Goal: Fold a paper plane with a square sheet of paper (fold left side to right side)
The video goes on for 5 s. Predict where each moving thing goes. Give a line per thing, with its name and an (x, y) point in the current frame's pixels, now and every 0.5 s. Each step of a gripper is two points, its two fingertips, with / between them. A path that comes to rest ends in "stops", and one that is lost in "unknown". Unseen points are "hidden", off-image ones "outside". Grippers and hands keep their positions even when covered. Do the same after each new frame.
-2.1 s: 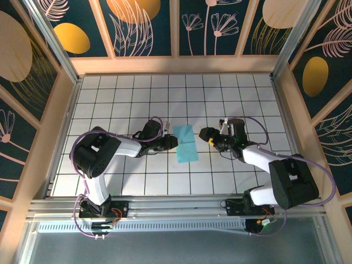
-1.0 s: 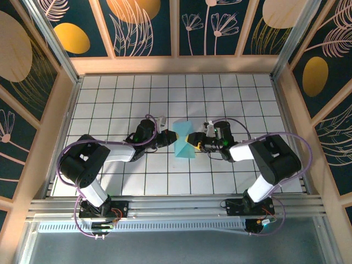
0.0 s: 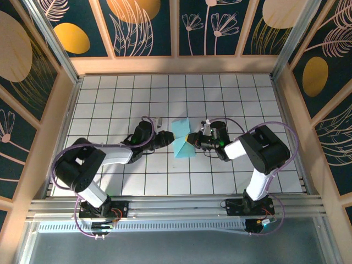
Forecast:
light blue paper: (183, 138) (187, 127) (183, 108) (180, 111) (178, 113) (177, 119) (177, 132) (174, 138) (170, 144) (168, 147) (167, 147)
robot's left gripper: (172, 137)/(174, 136) (154, 132)/(165, 127) (165, 128)/(169, 126) (172, 123)/(172, 122) (172, 124)/(172, 124) (172, 122)/(172, 122) (172, 140)/(172, 140) (167, 150)/(168, 150) (180, 150)/(189, 152) (160, 137)/(170, 133) (144, 138)/(154, 131)
robot's right gripper: (185, 139)/(186, 139) (190, 126)/(190, 126) (188, 111)/(188, 111) (183, 114)/(183, 114) (184, 115)/(184, 115) (203, 114)/(212, 117) (220, 123)/(236, 128) (223, 127)/(238, 133) (219, 128)/(234, 133) (202, 138)/(208, 141) (179, 148)/(180, 148)

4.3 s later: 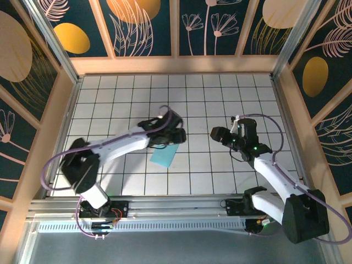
light blue paper: (168, 147) (168, 147) (167, 147) (168, 148) (174, 150) (176, 151) stops
robot's left gripper: (172, 139)/(182, 137) (149, 137)/(159, 131) (141, 138)/(151, 132) (141, 140)/(152, 134) (154, 151)/(162, 147) (163, 157)/(170, 155) (165, 157)/(172, 155) (164, 157)/(171, 155) (167, 156)/(173, 154) (167, 153)/(173, 151) (168, 154)/(171, 153)
robot's right gripper: (212, 132)/(220, 136) (187, 149)/(190, 150) (174, 146)/(174, 146) (174, 148)/(174, 148) (182, 150)/(183, 150) stops

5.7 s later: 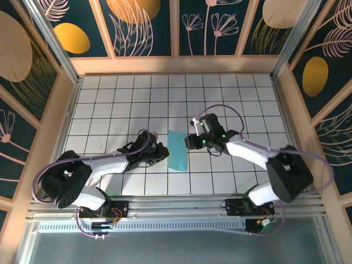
robot's left gripper: (168, 154)/(168, 154) (167, 153)/(167, 153) (168, 154)/(168, 154) (168, 155)/(168, 155) (160, 152)/(165, 147) (162, 142)/(166, 139) (175, 145)/(176, 145) stops
robot's right gripper: (186, 143)/(193, 140) (178, 174)/(185, 164) (174, 172)/(180, 162) (171, 166)/(174, 162) (174, 165)/(174, 164) (176, 164)/(176, 164) (175, 169)/(175, 169) (177, 166)/(177, 166) (184, 162)/(184, 162) (185, 160)/(185, 160) (186, 159)/(186, 159)

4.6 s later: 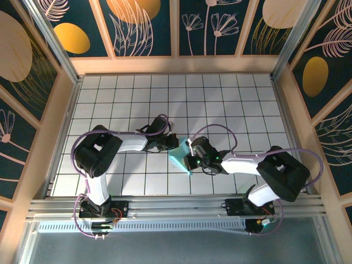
robot's left gripper: (177, 145)/(177, 145) (177, 145)/(177, 145) (178, 145)/(178, 145) (178, 145)/(178, 145) (178, 145)/(178, 145) (177, 145)/(178, 145) (174, 133)/(175, 132) (178, 154)/(179, 154) (179, 155)/(179, 155) (177, 157)/(177, 157) (175, 158)/(175, 158)

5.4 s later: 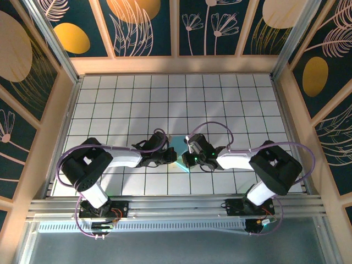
robot's left gripper: (175, 158)/(175, 158) (176, 157)/(176, 157) (176, 157)/(176, 157) (176, 157)/(176, 157) (176, 157)/(176, 157) (176, 157)/(176, 157) (176, 157)/(176, 157) (176, 157)/(176, 157) (175, 157)/(176, 157) (178, 160)/(178, 160) (182, 162)/(182, 162)
robot's right gripper: (184, 158)/(185, 158) (186, 152)/(192, 151) (187, 166)/(187, 166) (187, 169)/(187, 169) (186, 170)/(186, 170) (187, 171)/(187, 171) (190, 174)/(190, 174) (186, 168)/(186, 168) stops

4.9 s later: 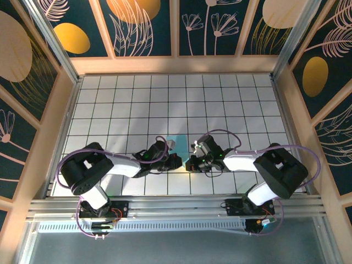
robot's left gripper: (182, 162)/(182, 162) (182, 163)/(182, 163) (181, 163)/(181, 163) (176, 159)/(176, 159) (164, 152)/(164, 152) (166, 151)/(166, 151) (175, 156)/(175, 156) stops
robot's right gripper: (186, 169)/(186, 169) (186, 169)/(186, 169) (186, 169)/(186, 169) (186, 169)/(186, 169) (186, 169)/(186, 169) (186, 169)/(186, 169) (186, 169)/(186, 169) (187, 169)/(187, 169) (180, 163)/(180, 163) (179, 164)/(179, 164) (185, 169)/(185, 169)

